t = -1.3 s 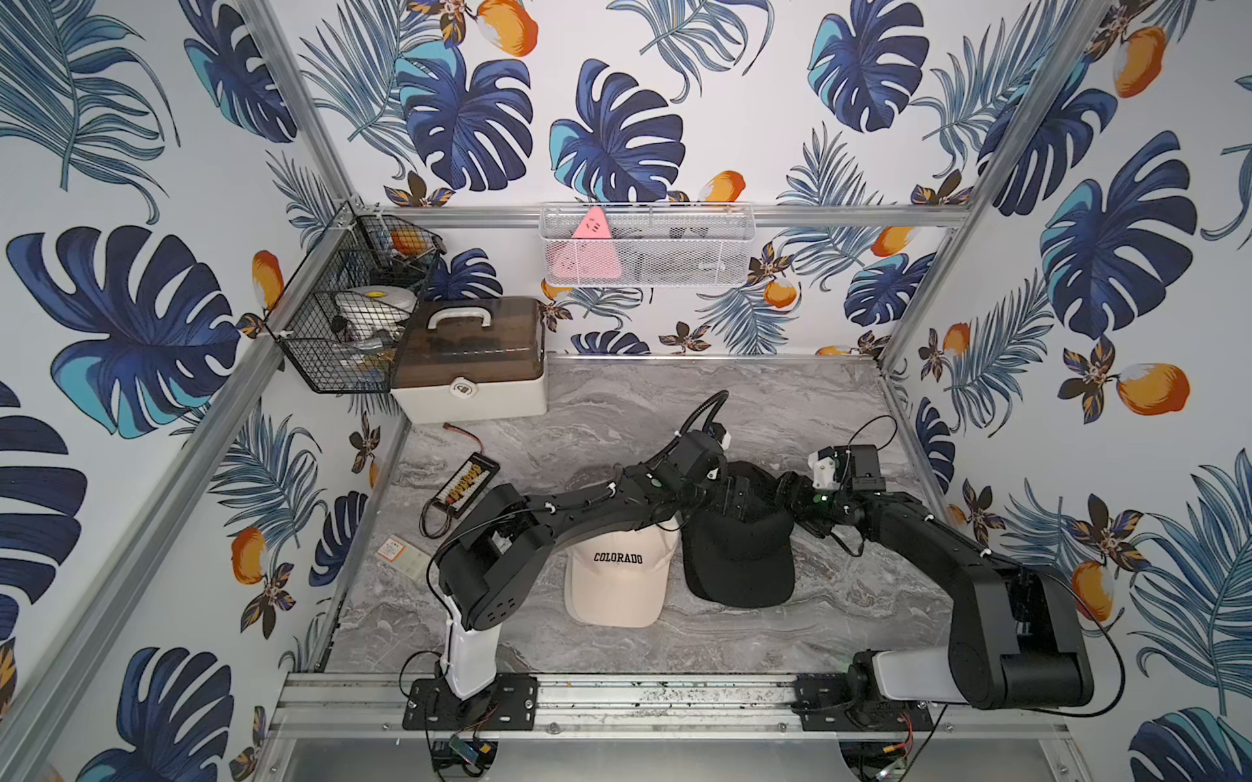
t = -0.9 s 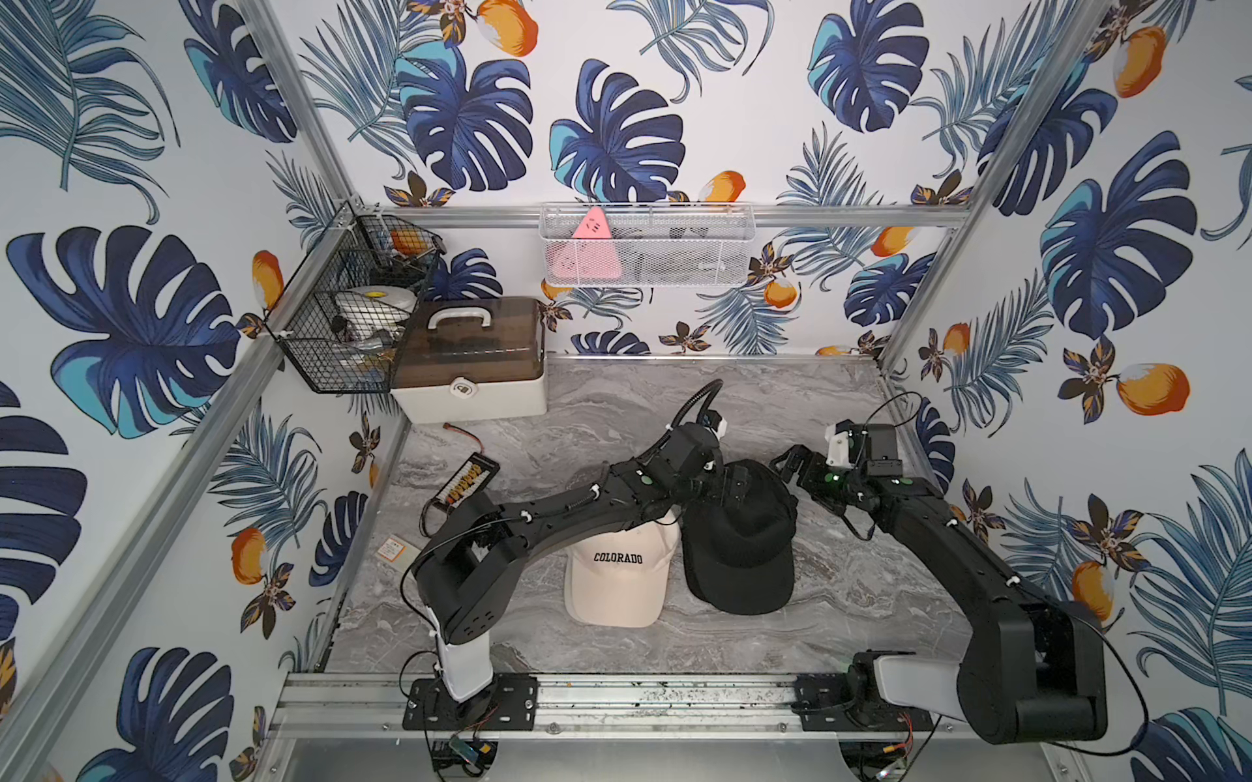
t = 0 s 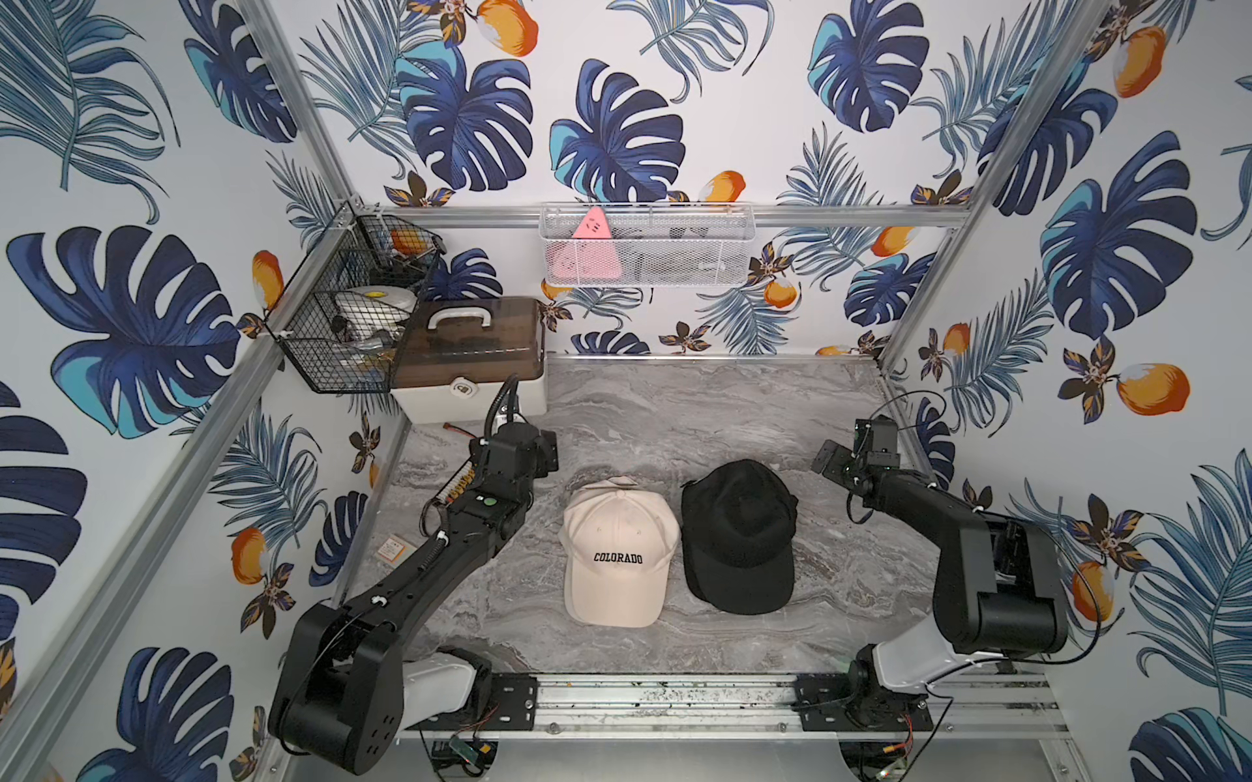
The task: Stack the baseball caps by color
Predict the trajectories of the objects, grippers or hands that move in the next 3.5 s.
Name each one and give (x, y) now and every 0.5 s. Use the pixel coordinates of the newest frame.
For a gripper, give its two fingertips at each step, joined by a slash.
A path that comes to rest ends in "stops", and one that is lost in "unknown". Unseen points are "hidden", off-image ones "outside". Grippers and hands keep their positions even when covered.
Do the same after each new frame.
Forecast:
robot's left gripper: (492, 438)/(544, 434) (481, 470)/(530, 469) (488, 480)/(533, 479) (499, 467)/(545, 470) stops
robot's right gripper: (823, 458)/(867, 481) (811, 469)/(856, 485) (796, 473)/(841, 482) (776, 466)/(820, 466) (776, 466)/(820, 466) (795, 455)/(841, 462) (778, 465)/(824, 467) (778, 465)/(824, 467)

